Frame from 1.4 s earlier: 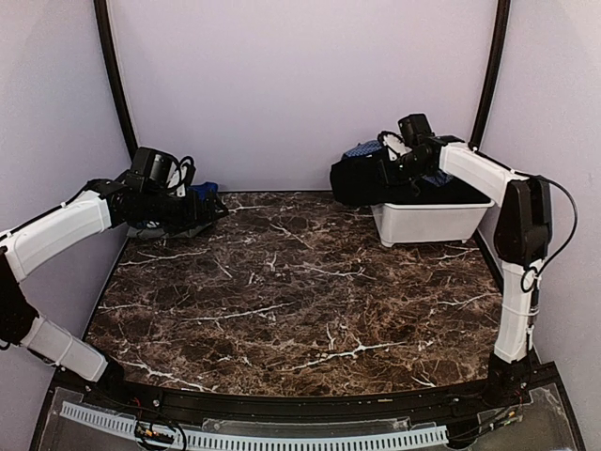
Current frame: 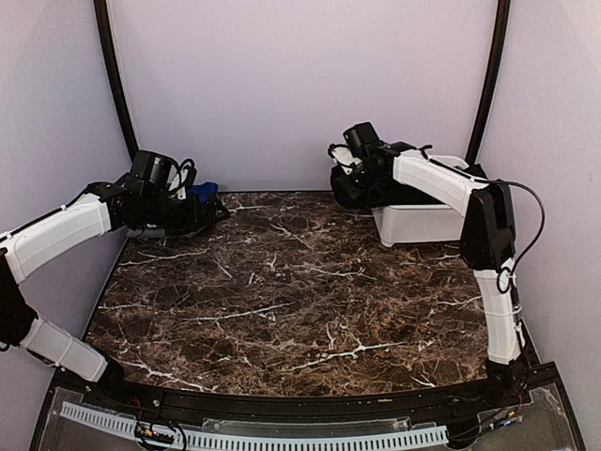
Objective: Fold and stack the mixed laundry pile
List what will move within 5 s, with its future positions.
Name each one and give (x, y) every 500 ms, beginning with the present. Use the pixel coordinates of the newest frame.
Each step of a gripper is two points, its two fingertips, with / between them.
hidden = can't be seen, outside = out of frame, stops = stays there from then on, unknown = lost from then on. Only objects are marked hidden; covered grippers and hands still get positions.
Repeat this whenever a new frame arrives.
black t-shirt: (394, 185) (415, 175) (422, 160) (372, 119) (334, 224) (355, 300) (352, 305) (346, 300) (339, 295) (331, 293) (340, 272)
robot's left gripper: (199, 226)/(229, 214) (200, 227)/(229, 215) (198, 226)/(227, 214) (195, 226)/(223, 212) (183, 222)/(209, 204) (219, 247)/(245, 240) (255, 304)/(277, 305) (273, 284)/(273, 284) (285, 201)/(286, 201) (287, 202)/(287, 202) (225, 195)/(241, 191)
robot's right gripper: (345, 190)/(359, 179) (373, 147)/(374, 147) (412, 97)/(413, 97) (369, 14)/(369, 14) (352, 78)/(352, 78) (428, 224)/(455, 226) (395, 243)/(418, 242) (386, 224)/(405, 218) (336, 225)/(344, 202) (289, 230)/(292, 220) (329, 148)/(329, 147)

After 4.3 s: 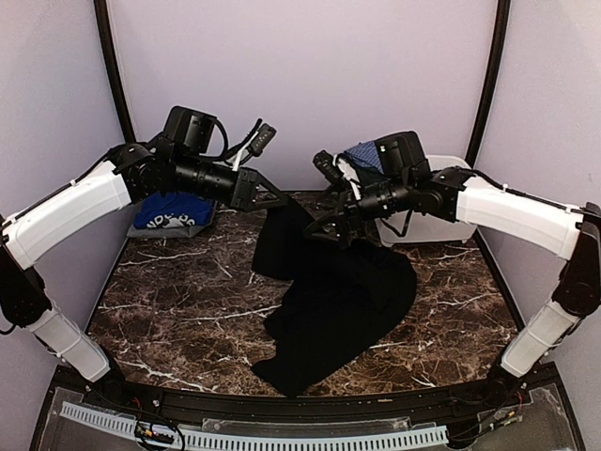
black t-shirt: (331, 295) (332, 291) (349, 249) (356, 244) (372, 223) (381, 222) (386, 215) (336, 197) (288, 175) (273, 190) (248, 249)
robot's left gripper: (286, 201)/(286, 201) (262, 184)/(270, 185) (245, 277)/(268, 276) (281, 298)/(303, 310) (277, 253)/(298, 259) (302, 260)/(327, 278) (303, 233)/(304, 234) (229, 150)/(230, 151) (97, 118)/(98, 118) (66, 117)/(66, 117) (106, 165)/(107, 165)
robot's right gripper: (304, 235)/(310, 208) (297, 213)/(297, 212) (361, 93)/(361, 93) (369, 91)/(369, 91) (400, 69)/(400, 69) (407, 66)/(407, 66) (437, 46)/(437, 46) (460, 33)/(460, 33) (435, 14)/(435, 14) outside (335, 101)/(335, 101)

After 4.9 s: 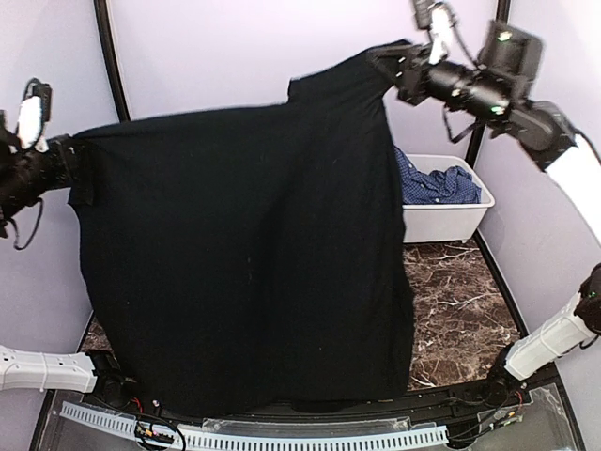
black t-shirt: (251, 244) (241, 263) (235, 267) (250, 208) (256, 151) (235, 214) (236, 267) (237, 277) (237, 278) (240, 278) (248, 274)
robot's left gripper: (89, 143)/(90, 142) (134, 199)/(135, 199) (149, 189)/(149, 189) (138, 168)/(139, 168) (65, 97)/(65, 97) (96, 106)/(97, 105) (140, 172)/(161, 164) (118, 177)/(149, 166) (148, 243)/(180, 231) (157, 264)/(188, 250) (235, 288)/(262, 303)
robot's right gripper: (368, 54)/(368, 54) (303, 149)/(303, 149) (300, 158)/(301, 158) (314, 133)/(315, 132) (394, 8)/(394, 8) (347, 39)/(347, 39) (300, 149)/(329, 132) (302, 142)/(329, 125) (299, 259)/(317, 246) (320, 279)/(338, 269) (335, 267)/(353, 259)

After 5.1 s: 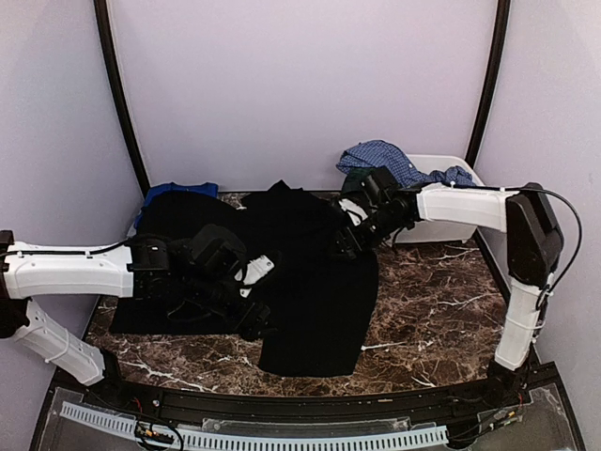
robot's left gripper: (262, 307)/(281, 328) (323, 357)/(333, 376) (337, 383)/(338, 386) (329, 351)/(338, 368) (331, 378)/(334, 385) (337, 375)/(338, 375) (323, 352)/(323, 353) (320, 343)/(321, 344) (325, 350)/(325, 350) (322, 351)/(322, 351) (323, 345)/(325, 351)
robot's right gripper: (330, 256)/(347, 248) (356, 239)/(373, 232) (375, 258)/(392, 252) (380, 272)/(395, 267) (381, 275)/(397, 270) (380, 286)/(393, 281) (370, 304)/(382, 298) (372, 318)/(383, 318) (365, 328)/(374, 329) (358, 327)/(369, 330) (362, 326)/(362, 326)

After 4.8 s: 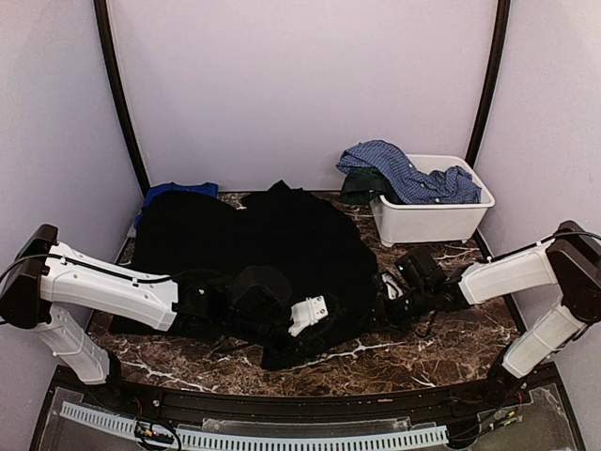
robot's left gripper: (325, 347)/(325, 348) (248, 294)/(267, 300) (142, 340)/(161, 320) (120, 355)/(135, 333) (118, 339)/(127, 328) (124, 338)/(131, 329) (123, 343)/(132, 330) (133, 333)/(133, 332) (125, 329)/(125, 328) (105, 315)/(106, 314) (97, 319)/(98, 318)
robot's right gripper: (359, 326)/(365, 328) (371, 315)/(371, 315) (380, 311)/(380, 311) (383, 308)/(383, 308) (383, 306)/(383, 306) (382, 306)/(382, 306) (381, 307)/(382, 307) (381, 305)/(381, 305) (387, 294)/(387, 294) (388, 312)/(388, 312) (385, 318)/(385, 318)

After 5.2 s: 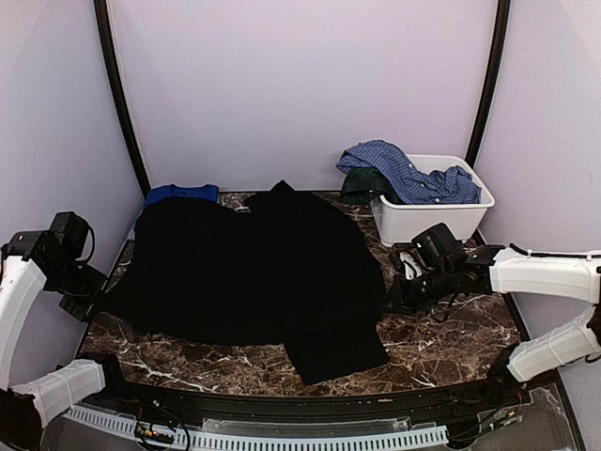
black t-shirt: (255, 275) (254, 261) (254, 254) (254, 251) stops
robot's left gripper: (103, 308)/(104, 308) (113, 283)/(114, 282) (120, 261)/(121, 260) (123, 262)/(123, 262) (126, 264)/(126, 263) (129, 272)/(130, 272) (127, 273)/(128, 272) (125, 272)/(126, 270) (107, 271)/(119, 250) (111, 283)/(128, 263) (118, 272)/(131, 253)
robot's right gripper: (379, 308)/(379, 308) (372, 275)/(372, 275) (360, 255)/(361, 255) (360, 251)/(360, 251) (356, 249)/(356, 249) (354, 249)/(354, 249) (354, 244)/(354, 244) (350, 242)/(351, 242) (350, 234)/(361, 237) (358, 249)/(369, 250) (347, 258)/(358, 259)

